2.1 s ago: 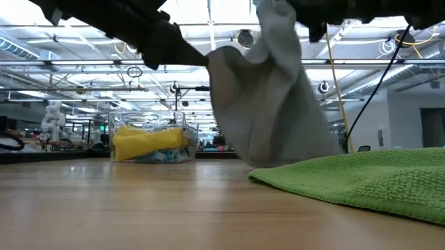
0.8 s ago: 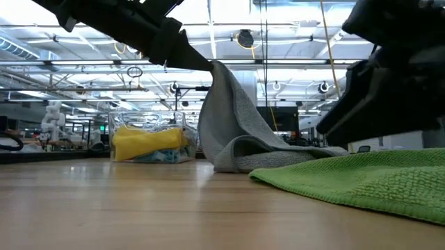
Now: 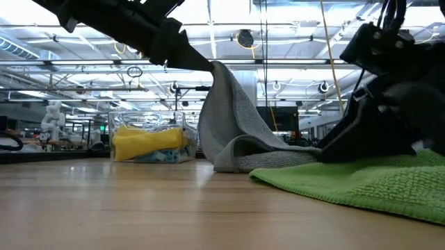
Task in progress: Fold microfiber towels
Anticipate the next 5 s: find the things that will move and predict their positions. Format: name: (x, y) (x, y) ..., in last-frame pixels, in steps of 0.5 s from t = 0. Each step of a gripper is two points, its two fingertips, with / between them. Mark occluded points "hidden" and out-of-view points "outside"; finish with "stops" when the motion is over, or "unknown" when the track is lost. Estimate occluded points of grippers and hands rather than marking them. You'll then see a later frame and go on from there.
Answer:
gray microfiber towel: (247, 132) (249, 131) (253, 129) (264, 125) (275, 122) (296, 125) (268, 135) (266, 137) (264, 138) (262, 138) (262, 133)
green microfiber towel: (372, 182) (375, 178) (378, 172) (382, 157) (386, 142) (396, 163) (398, 168) (409, 162) (419, 157) stops
robot's left gripper: (214, 68)/(214, 68) (214, 68)/(214, 68) (214, 68)/(214, 68) (216, 66)/(216, 66) (218, 60)/(218, 61) (218, 60)/(218, 60) (219, 60)/(219, 60) (219, 62)/(219, 62) stops
robot's right gripper: (314, 166)/(315, 156) (322, 173)/(322, 167) (325, 137)/(324, 137) (325, 90)/(325, 90) (355, 80)/(354, 81) outside outside outside (395, 69)/(358, 84) (303, 164)/(282, 142) (291, 190)/(281, 178)

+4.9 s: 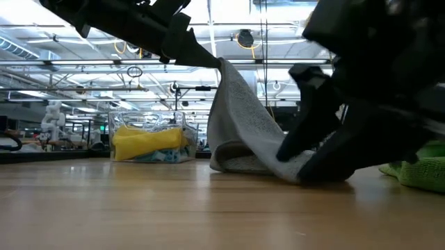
gray microfiber towel: (260, 138) (269, 116) (275, 78) (281, 87) (271, 91) (264, 89) (276, 124) (286, 152) (296, 158) stops
robot's left gripper: (221, 64)/(221, 64) (220, 66)/(220, 66) (233, 18)/(233, 18) (220, 30)/(220, 30) (209, 11)/(209, 10) (216, 15)/(216, 15) (182, 58)/(182, 58) (176, 119)/(176, 119) (179, 117)/(179, 117) (181, 116)/(181, 115) (186, 112)/(186, 112)
robot's right gripper: (292, 189)/(277, 170) (285, 107)/(284, 107) outside (310, 18)/(309, 18) (298, 29)/(298, 29) (304, 23)/(304, 23) (339, 92)/(338, 92) (396, 113)/(380, 132) (434, 86)/(399, 98) outside/(392, 126) (418, 201)/(383, 174)

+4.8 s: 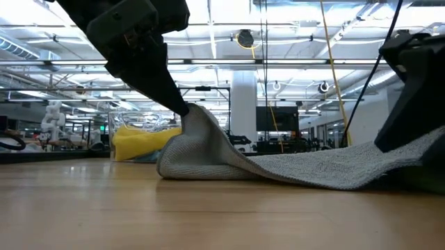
gray microfiber towel: (296, 158) (292, 153) (296, 139) (302, 134) (299, 149) (300, 149) (300, 150) (301, 152) (302, 155) (291, 147) (285, 99)
green microfiber towel: (419, 165) (419, 162) (417, 157) (417, 158) (417, 162) (417, 162) (417, 163) (417, 164) (417, 166) (419, 155) (419, 163)
robot's left gripper: (185, 112)/(185, 112) (187, 111)/(187, 111) (188, 110)/(188, 110) (189, 109)/(190, 109) (190, 110)/(190, 110) (194, 111)/(194, 111) (194, 111)/(194, 111) (194, 111)/(194, 111) (194, 111)/(194, 111) (181, 99)/(181, 99) (192, 30)/(192, 30)
robot's right gripper: (409, 177)/(375, 158) (411, 166)/(391, 147) (425, 122)/(421, 120) outside outside outside outside/(433, 138) outside outside/(443, 170) outside outside

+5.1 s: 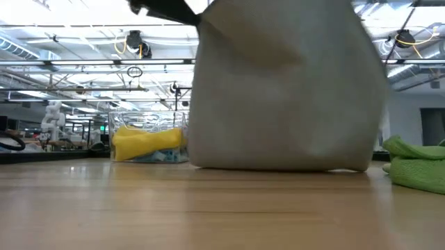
gray microfiber towel: (284, 87) (260, 66) (254, 115) (252, 147) (257, 154) (261, 160) (257, 161) stops
robot's left gripper: (199, 23)/(199, 23) (197, 5)/(197, 5) (144, 64)/(143, 64) (146, 117)/(146, 117) (165, 140)/(165, 140) (160, 163)/(161, 163) (163, 163)/(163, 163) (163, 163)/(163, 163) (164, 162)/(164, 163) (170, 160)/(171, 160) (170, 160)/(170, 160)
robot's right gripper: outside outside (374, 94)/(374, 94) (324, 136)/(324, 136) (313, 140)/(313, 140) (303, 119)/(302, 126) (285, 152)/(287, 152) (287, 167)/(289, 162) (307, 156)/(310, 150) (327, 160)/(324, 162) (322, 166)/(319, 168)

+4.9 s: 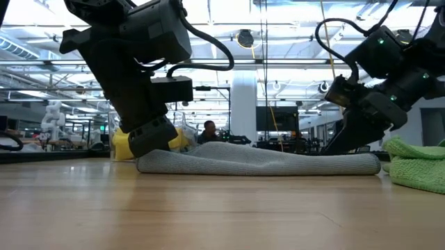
gray microfiber towel: (256, 161) (256, 161) (257, 162) (258, 162) (259, 160) (258, 162) (258, 162) (258, 162) (257, 159) (250, 156) (254, 140)
robot's left gripper: (170, 160)/(170, 160) (170, 160)/(170, 160) (170, 160)/(170, 160) (170, 160)/(170, 160) (171, 160)/(171, 160) (171, 160)/(171, 160) (173, 159)/(173, 160) (173, 160)/(173, 160) (176, 144)/(176, 144) (179, 131)/(179, 131) (145, 97)/(145, 97)
robot's right gripper: (324, 163)/(321, 165) (321, 173)/(320, 173) (323, 165)/(321, 166) (321, 161)/(321, 162) (319, 146)/(319, 146) (326, 151)/(326, 151) (330, 165)/(327, 166) (325, 168)/(325, 168) (321, 149)/(321, 149) (321, 150)/(321, 150) (348, 112)/(348, 112)

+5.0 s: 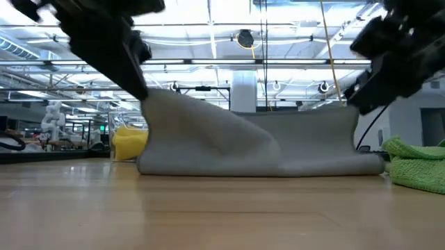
gray microfiber towel: (254, 140) (254, 141) (246, 157) (245, 160) (242, 162) (243, 163) (225, 165) (203, 166) (180, 166) (165, 167) (165, 167)
robot's left gripper: (145, 97)/(145, 97) (166, 109)/(166, 109) (167, 142)/(167, 143) (170, 142)/(170, 142) (169, 141)/(170, 144) (197, 123)/(199, 125) (165, 170)/(165, 173) (90, 149)/(88, 149) (49, 99)/(45, 93) (14, 142)/(46, 128) (35, 165)/(68, 155)
robot's right gripper: (348, 112)/(348, 112) (340, 129)/(340, 129) (320, 150)/(320, 150) (312, 146)/(312, 146) (311, 159)/(311, 158) (294, 119)/(294, 123) (279, 165)/(279, 165) (297, 136)/(295, 138) (290, 130)/(288, 131) (275, 128)/(273, 128) (275, 131)/(273, 130)

